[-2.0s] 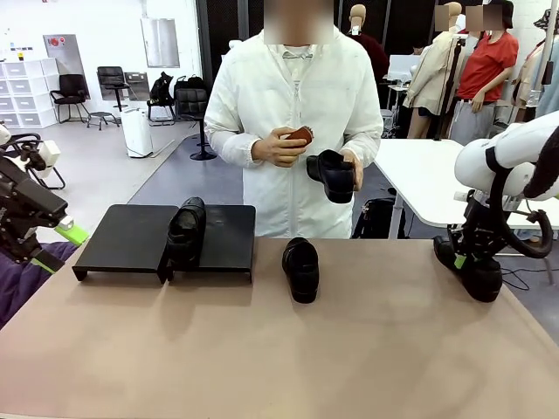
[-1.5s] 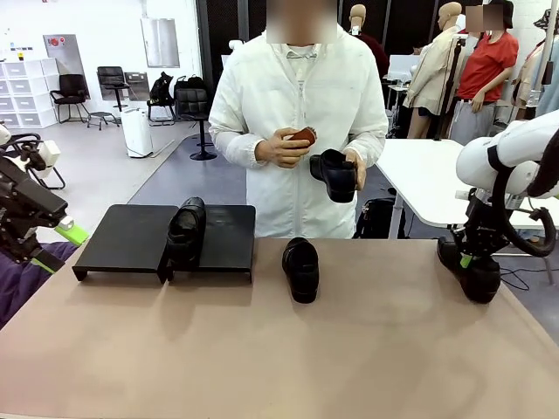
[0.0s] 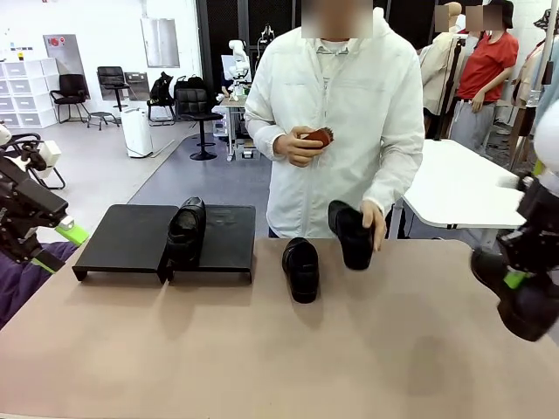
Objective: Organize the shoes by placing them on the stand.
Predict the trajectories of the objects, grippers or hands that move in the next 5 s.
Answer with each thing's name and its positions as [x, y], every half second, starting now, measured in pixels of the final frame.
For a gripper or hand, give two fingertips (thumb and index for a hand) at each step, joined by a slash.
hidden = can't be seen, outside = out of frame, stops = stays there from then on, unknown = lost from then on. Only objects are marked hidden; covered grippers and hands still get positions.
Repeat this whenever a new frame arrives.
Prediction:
black leather shoe with buckle: [517, 293] [535, 283] [539, 275] [492, 281] [378, 314] [301, 339] [298, 343] [292, 346] [286, 348] stops
black leather shoe: [351, 234] [347, 260] [345, 270] [345, 270] [345, 270] hidden hidden hidden hidden [345, 270] [345, 270]
brown wooden shoe brush: [316, 139] [311, 148] [293, 196] hidden hidden hidden hidden hidden hidden hidden hidden
hand on the left: [314, 131]/[322, 144] [309, 139]/[317, 153] [294, 189]/[298, 204] [271, 237]/[266, 247] outside outside outside outside [281, 238]/[274, 251] stops
hand on the right: [366, 225]/[376, 251] [360, 252]/[370, 274] [360, 241]/[361, 252] [348, 236]/[354, 243] [348, 242]/[353, 250] outside outside outside outside outside [366, 243]/[371, 251]
robot's right gripper: [514, 286]/[512, 285] [500, 279]/[499, 279] outside [505, 273]/[504, 273] [370, 316]/[368, 316] [286, 341]/[285, 341] [285, 344]/[283, 344] [284, 350]/[283, 350] [282, 346]/[269, 347] [298, 325]/[263, 325] [446, 311]/[418, 290]

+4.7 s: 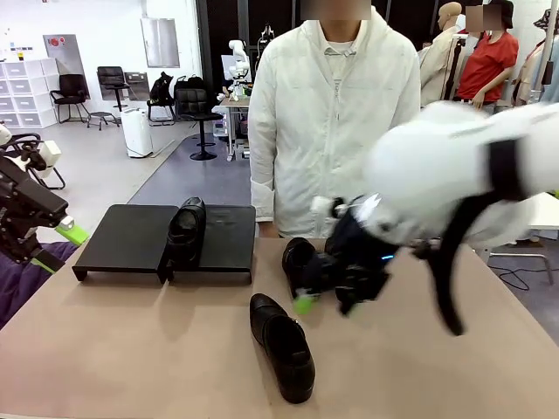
hand on the left: [280, 239]/[273, 251] [277, 237]/[269, 249] outside [261, 236]/[254, 245] [262, 236]/[255, 246] [263, 236]/[255, 246] [263, 236]/[256, 246] [263, 235]/[256, 246] [264, 234]/[257, 245] outside outside
robot's left gripper: [82, 242]/[60, 267] [82, 242]/[60, 267] [82, 242]/[61, 267] [82, 242]/[61, 267] [83, 242]/[61, 267] [121, 243]/[90, 268] [121, 243]/[90, 268] [152, 243]/[115, 272] [260, 377]/[205, 378] [297, 349]/[245, 352] [294, 348]/[242, 356]
robot's right gripper: [339, 317]/[298, 311] [518, 309]/[499, 274] [546, 309]/[527, 268] stops

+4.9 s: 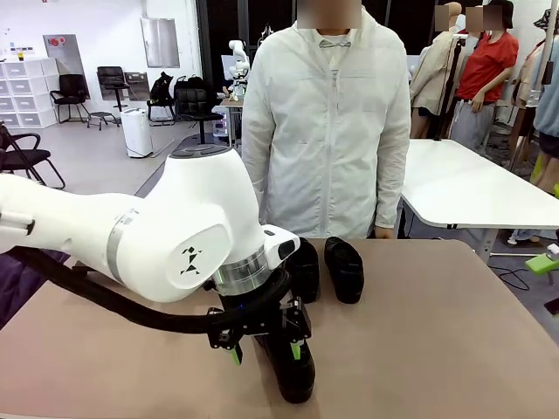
black leather shoe with buckle: [283, 348] [283, 348] [283, 348] [284, 348] [284, 341] [283, 330] [231, 262] [231, 242] [229, 237] [229, 212] [231, 211]
robot's left gripper: [298, 354]/[245, 358] [290, 337]/[245, 352] [285, 351]/[243, 363] [279, 355]/[259, 360] [270, 355]/[268, 355] [268, 337]/[266, 337] [211, 265]/[209, 266] [211, 255]/[209, 256] [209, 253]/[208, 254] [214, 220]/[213, 220] [213, 223]/[212, 223]

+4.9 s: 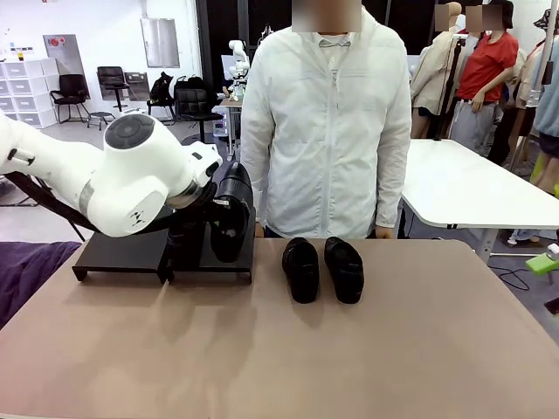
black leather shoe with buckle: [231, 212] [227, 207] [234, 221] [236, 228] stops
robot's left gripper: [216, 223]/[215, 223] [208, 216]/[207, 216] [221, 230]/[220, 231] [226, 230]/[216, 231] [232, 210]/[205, 215] [265, 230]/[229, 234] [221, 189]/[194, 203] [21, 223]/[6, 239] outside [1, 252]/outside outside

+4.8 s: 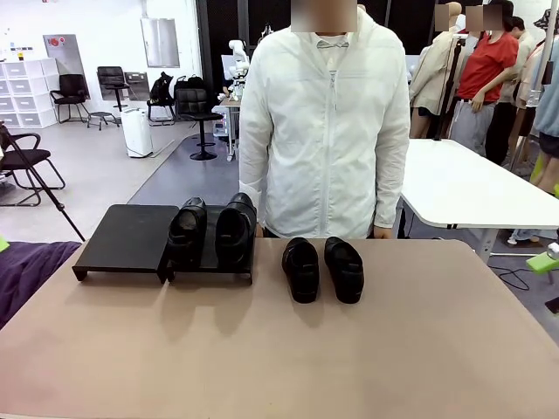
robot's right gripper: [549, 310]/[530, 268] [488, 302]/[460, 271] [330, 292]/[291, 278] [330, 292]/[290, 278] [336, 257]/[299, 248] [318, 253]/[285, 245] [335, 252]/[302, 246] [335, 261]/[302, 255] [333, 268]/[305, 264] [323, 271]/[312, 269] [317, 270]/[315, 270]

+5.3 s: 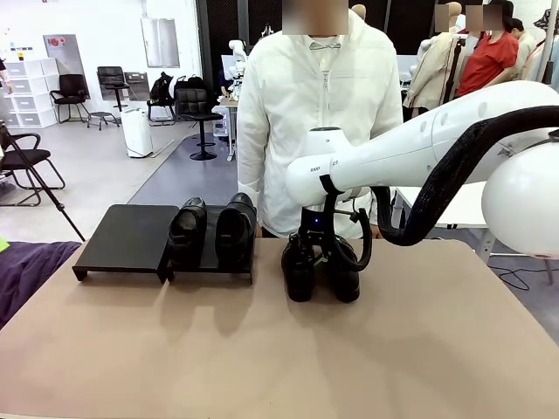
black leather shoe: [298, 269] [302, 250] [320, 272] [334, 315] [293, 328] [252, 341] [230, 351] [234, 356] stops
robot's right gripper: [315, 269]/[314, 269] [311, 245]/[310, 245] [353, 280]/[351, 280] [360, 304]/[358, 303] [333, 341]/[331, 340] [260, 381]/[258, 380] [241, 359]/[239, 359] [249, 361]/[240, 358] [271, 339]/[241, 326] [412, 326]/[363, 308] [527, 298]/[491, 269]

